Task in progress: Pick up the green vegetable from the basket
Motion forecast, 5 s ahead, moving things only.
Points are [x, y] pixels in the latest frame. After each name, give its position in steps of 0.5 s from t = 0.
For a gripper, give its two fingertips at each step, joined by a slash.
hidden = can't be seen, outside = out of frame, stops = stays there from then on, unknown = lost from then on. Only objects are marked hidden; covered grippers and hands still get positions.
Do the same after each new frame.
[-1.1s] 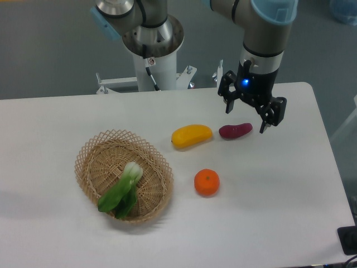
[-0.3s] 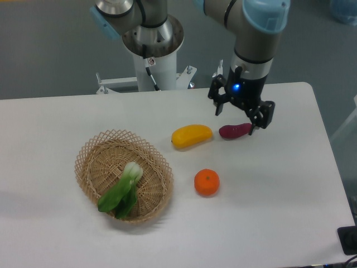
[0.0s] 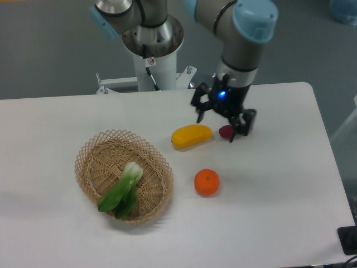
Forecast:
green bok choy: [122, 191] [122, 191] [122, 191] [122, 191] [122, 192] [128, 191] [141, 184] [174, 172] [210, 157] [245, 143] [273, 132]
black two-finger gripper: [199, 122]/[231, 142] [146, 151]/[178, 169] [117, 175]/[148, 191] [110, 183]/[141, 197] [114, 188]/[136, 197] [123, 187]/[133, 192] [137, 179]/[147, 184] [172, 165]/[183, 171] [209, 150]/[220, 155] [246, 134]/[256, 140] [275, 122]/[284, 127]

